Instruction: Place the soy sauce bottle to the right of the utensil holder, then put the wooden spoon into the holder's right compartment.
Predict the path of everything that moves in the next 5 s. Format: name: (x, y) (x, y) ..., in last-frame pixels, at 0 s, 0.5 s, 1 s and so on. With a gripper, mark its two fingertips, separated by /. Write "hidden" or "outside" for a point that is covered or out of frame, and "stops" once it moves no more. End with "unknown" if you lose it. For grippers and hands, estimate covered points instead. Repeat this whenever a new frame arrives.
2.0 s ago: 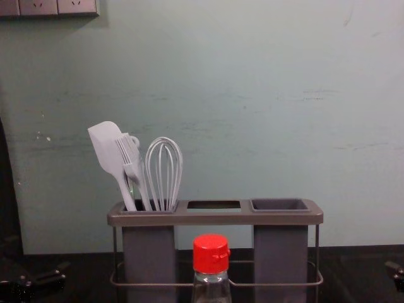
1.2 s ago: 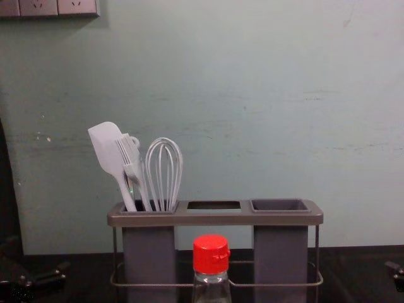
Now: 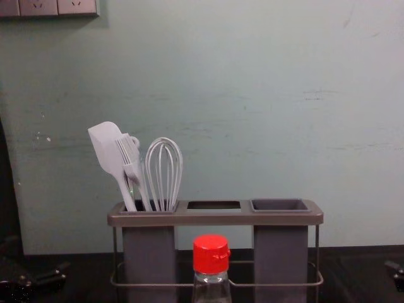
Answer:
soy sauce bottle with red cap: (211, 270) (211, 270) (211, 270) (211, 270) (211, 270) (211, 270) (211, 270) (211, 270) (211, 270) (210, 271) (274, 257)
robot's right gripper: (391, 270)/outside outside outside (347, 273)/(376, 244) (247, 283)/(285, 244) (196, 284)/(240, 245) (176, 281)/(222, 241) (173, 279)/(219, 242) (182, 270)/(210, 247) (189, 265)/(207, 251) (239, 230)/(256, 218)

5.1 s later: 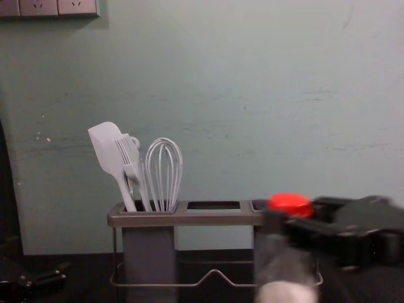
soy sauce bottle with red cap: (287, 254) (388, 252) (395, 264) (384, 249) (380, 253) stops
robot's right gripper: (265, 221)/(281, 210) (393, 191)/outside (403, 194)/outside (371, 199)/(386, 193) (367, 211)/(382, 206) (361, 214)/(376, 209) (354, 220)/(380, 209) (349, 222)/(388, 206) (359, 179)/(402, 162) (338, 143)/(379, 118) (287, 251)/(337, 218)

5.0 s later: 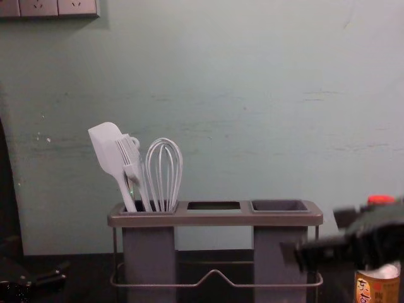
robot's right gripper: (287, 251)/(337, 218) outside outside outside outside outside outside outside outside outside (272, 282)/(311, 258)

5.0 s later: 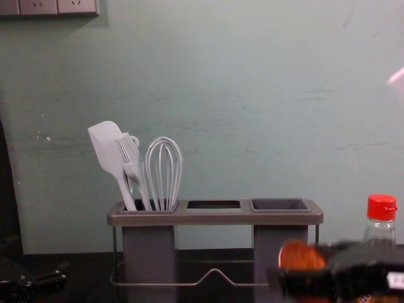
wooden spoon: (304, 275) (304, 210) (303, 145) (290, 116) (268, 110) (254, 113) (254, 127) (258, 135) (268, 136) (281, 147) (286, 174)
robot's right gripper: (272, 282)/(311, 258) (277, 172)/(313, 156) (259, 74)/(298, 70) (227, 44)/(270, 42) (208, 52)/(251, 46) (206, 70)/(246, 63) (206, 83)/(244, 75) (211, 95)/(249, 87) (231, 93)/(270, 85) (248, 105)/(287, 97) (256, 130)/(295, 122)

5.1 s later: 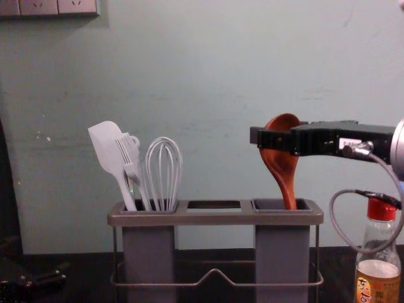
wooden spoon: (286, 180) (282, 191) (272, 200) (264, 203) stops
robot's right gripper: (255, 136)/(293, 128) (248, 154)/(286, 146) (247, 154)/(289, 146) (245, 154)/(291, 145) (258, 132)/(307, 120) (307, 133)/(367, 119) (363, 180)/outside (394, 243)/outside (391, 277)/outside stops

